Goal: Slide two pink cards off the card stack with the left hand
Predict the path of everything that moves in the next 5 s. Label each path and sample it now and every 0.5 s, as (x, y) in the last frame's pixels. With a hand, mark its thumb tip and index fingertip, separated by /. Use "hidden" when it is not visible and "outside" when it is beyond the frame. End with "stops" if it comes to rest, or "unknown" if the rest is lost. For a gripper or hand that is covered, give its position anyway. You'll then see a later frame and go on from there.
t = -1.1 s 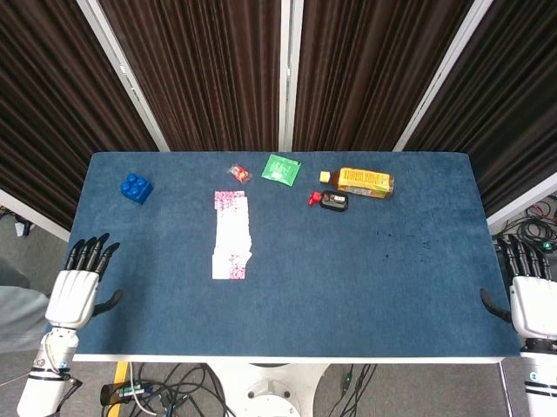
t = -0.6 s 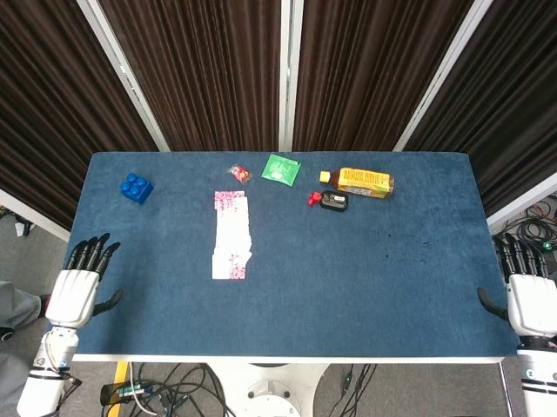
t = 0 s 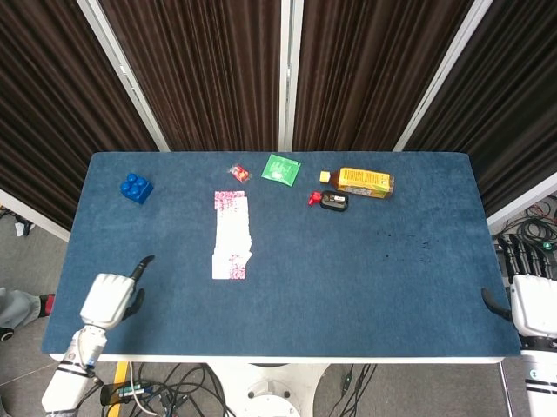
pink patterned card: (229, 268) (229, 268) (229, 268) (227, 268) (207, 267) (179, 260) (172, 258) stops
pink patterned card: (229, 265) (229, 265) (229, 265) (228, 265) (226, 264) (225, 264) (225, 264) (225, 264) (226, 265) (233, 277) (250, 302)
left robot hand: (143, 289)/(154, 256) (191, 297)/(209, 270) (206, 292)/(224, 269) (207, 291)/(225, 267) (190, 291)/(206, 265) (165, 285)/(177, 258) (166, 280)/(179, 253) (194, 284)/(210, 258) (206, 287)/(222, 261) (213, 299)/(229, 274) (228, 322)/(246, 300)

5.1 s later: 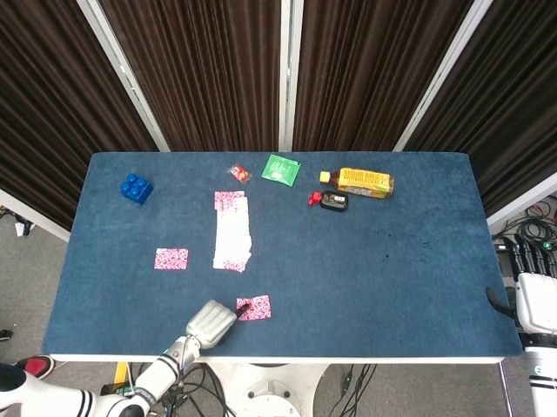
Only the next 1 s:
left robot hand: (231, 327)/(250, 305) (209, 295)/(227, 268) (148, 277)/(143, 233)

